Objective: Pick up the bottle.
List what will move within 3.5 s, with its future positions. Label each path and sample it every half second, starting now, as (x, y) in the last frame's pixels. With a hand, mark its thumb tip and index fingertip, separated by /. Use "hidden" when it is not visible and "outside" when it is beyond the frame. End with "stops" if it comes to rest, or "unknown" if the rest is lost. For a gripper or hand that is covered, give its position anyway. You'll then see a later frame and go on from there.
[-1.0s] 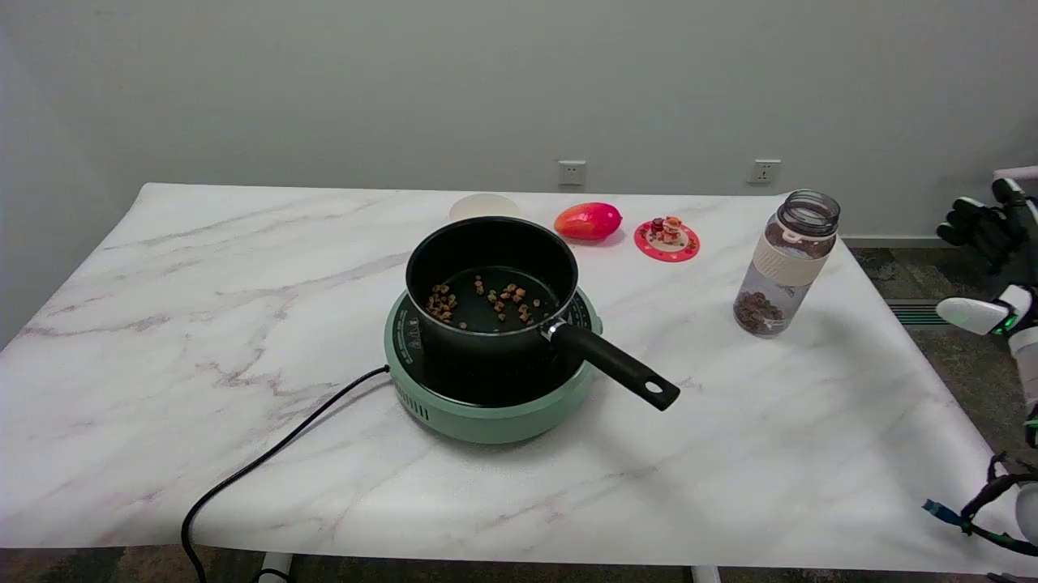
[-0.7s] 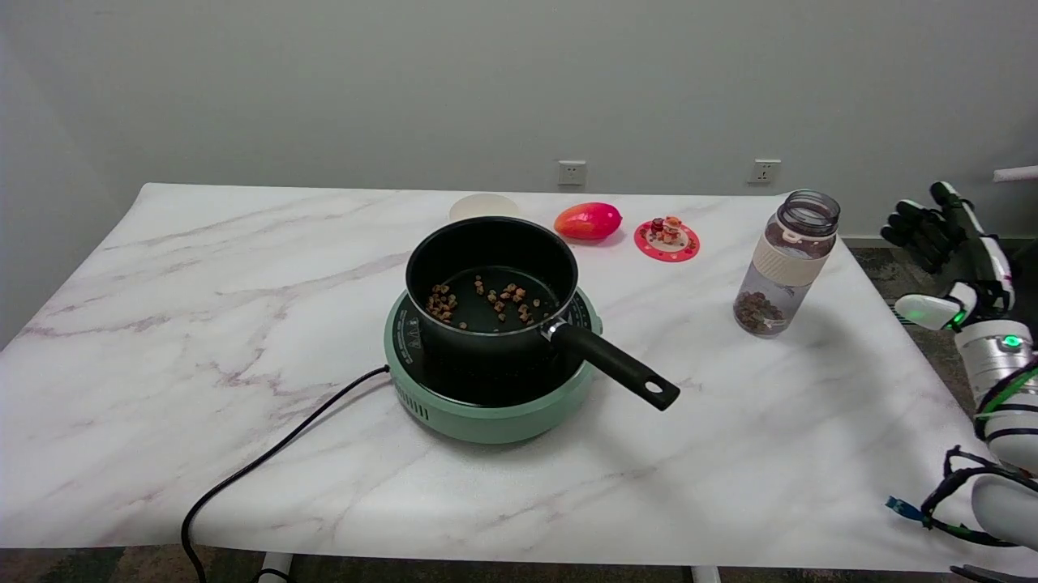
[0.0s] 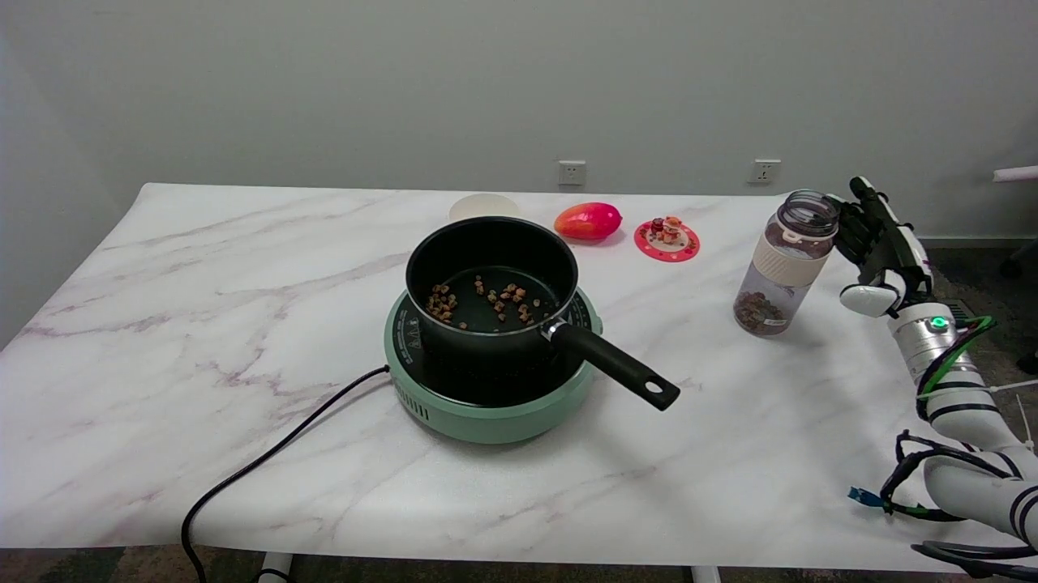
five-fingered robot hand: (843, 296)/(856, 180) (826, 303)/(829, 188) (809, 309)/(813, 209) (771, 297)/(791, 206) (748, 288)/(776, 209) (750, 285)/(770, 223) (750, 279)/(769, 227) (739, 263)/(759, 213)

